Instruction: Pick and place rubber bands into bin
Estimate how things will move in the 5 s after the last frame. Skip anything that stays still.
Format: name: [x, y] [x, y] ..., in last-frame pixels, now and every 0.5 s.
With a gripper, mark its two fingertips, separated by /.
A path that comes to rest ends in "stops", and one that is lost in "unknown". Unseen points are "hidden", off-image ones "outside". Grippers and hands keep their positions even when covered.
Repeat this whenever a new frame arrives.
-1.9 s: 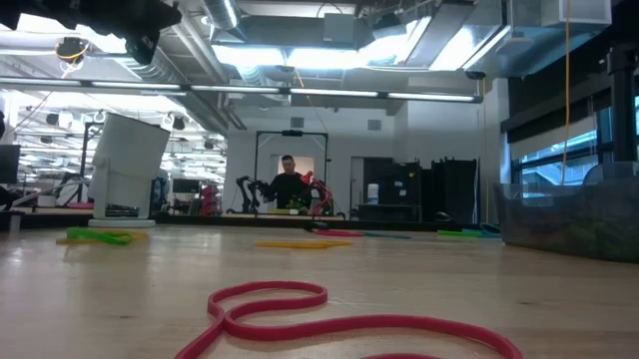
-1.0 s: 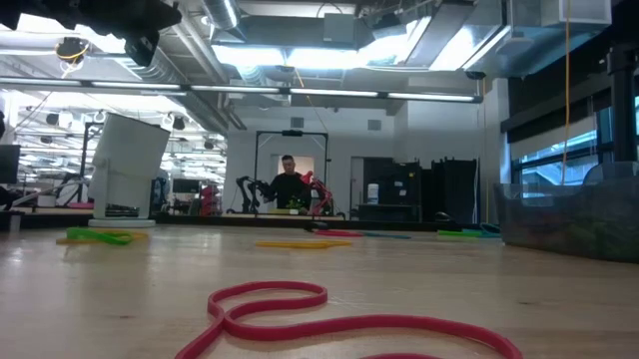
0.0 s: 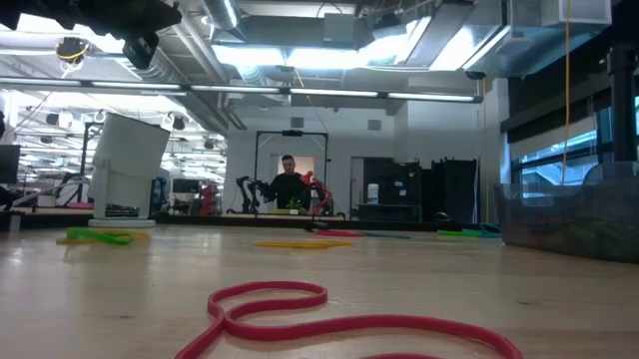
robot's left gripper: [181, 18]/[181, 18] [181, 18]/[181, 18] [181, 19]/[181, 18] [180, 18]/[180, 17] [181, 19]/[181, 18] [181, 19]/[181, 18] [187, 27]/[187, 27] stops
robot's right gripper: outside outside outside outside outside outside [605, 75]/[605, 75] outside outside outside [545, 120]/[546, 125]

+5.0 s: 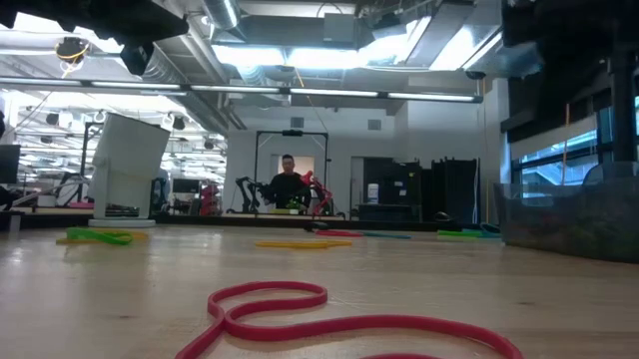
yellow rubber band: [303, 244] [303, 244] [303, 244] [303, 244] [303, 244] [303, 244] [312, 236] [353, 209] [463, 154] [554, 154] [593, 203]
robot's right gripper: [545, 120]/[546, 125] [442, 62]/[441, 69] [349, 46]/[353, 55] [301, 124]/[310, 131] [301, 212]/[300, 208] [302, 259]/[302, 254] [303, 252]/[303, 252] [326, 180]/[326, 180] [432, 109]/[432, 109] [551, 137]/[551, 137] [595, 196]/[598, 197]

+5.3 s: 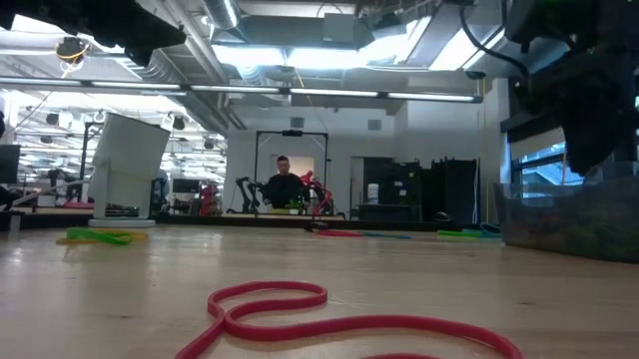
green rubber band: [99, 235] [99, 235] [99, 235] [99, 235] [99, 235] [99, 235] [99, 235] [99, 235] [99, 235] [99, 235] [152, 200]
robot's left gripper: [186, 40]/[186, 40] [190, 40]/[190, 40] [232, 35]/[232, 34] [223, 87]/[223, 87] [164, 149]/[167, 150] [111, 192]/[115, 194] [123, 214]/[124, 216] [145, 217]/[133, 218] [152, 219]/[126, 219] [119, 250]/[97, 252] [161, 207]/[161, 207]
robot's right gripper: [581, 177]/[589, 181] [584, 143]/[591, 149] [570, 79]/[568, 83] [579, 66]/[577, 67] stops

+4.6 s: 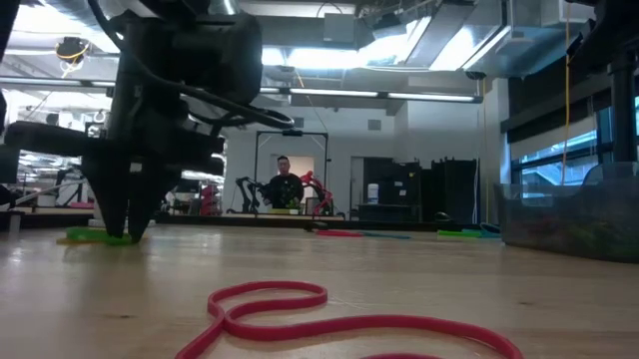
green rubber band: [99, 235] [165, 191] [295, 149] [424, 107] [522, 105] [570, 162] hidden hidden hidden hidden hidden
robot's left gripper: [121, 248]/[105, 250] [180, 188]/[180, 188] [309, 126]/[309, 126] [432, 70]/[432, 70] [547, 107]/[548, 107] [561, 154]/[570, 155] [514, 152]/[526, 156] [441, 119]/[442, 119] [370, 156]/[370, 156] [270, 129]/[270, 129] [227, 123]/[227, 123]
robot's right gripper: [579, 66]/[578, 67] [579, 66]/[578, 67] [576, 80]/[575, 81] [573, 83]/[572, 84] [572, 83]/[571, 84] [572, 82]/[571, 83] [567, 78]/[566, 79] [554, 64]/[553, 65] [500, 35]/[500, 36] [421, 71]/[422, 72] [424, 136]/[430, 137]

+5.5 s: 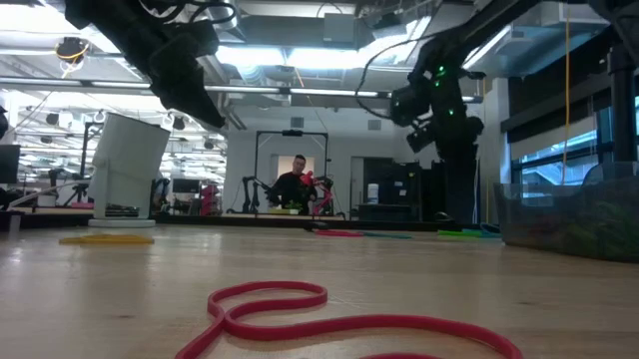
robot's right gripper: [467, 189]/[466, 189] [476, 223]/[472, 223] [484, 239]/[481, 239] [479, 239]/[479, 239] [468, 211]/[468, 211] [463, 212]/[461, 212] [478, 231]/[473, 231] [478, 233]/[474, 233] [473, 233]/[469, 232] [459, 236]/[455, 234] [474, 241]/[473, 241]

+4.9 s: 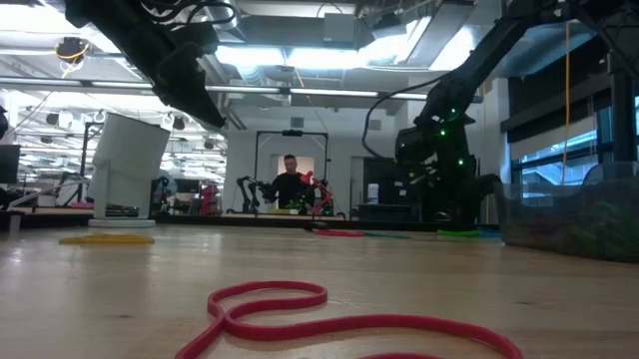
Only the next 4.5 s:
blue rubber band: [484, 232] [468, 205] [478, 130] [520, 106] hidden hidden hidden hidden hidden hidden
robot's left gripper: [222, 127]/[223, 127] [224, 126]/[224, 125] [224, 125]/[224, 125] [237, 112]/[237, 112] [241, 107]/[241, 107] [243, 106]/[243, 106] [247, 101]/[247, 101] [247, 93]/[247, 93] [193, 114]/[193, 113] [147, 172]/[158, 172]
robot's right gripper: [474, 244]/[472, 244] [470, 204]/[470, 204] [471, 121]/[471, 121] [523, 84]/[523, 84] [570, 174]/[570, 174] [579, 187]/[587, 190] [541, 119]/[543, 130] [526, 89]/[520, 96] stops

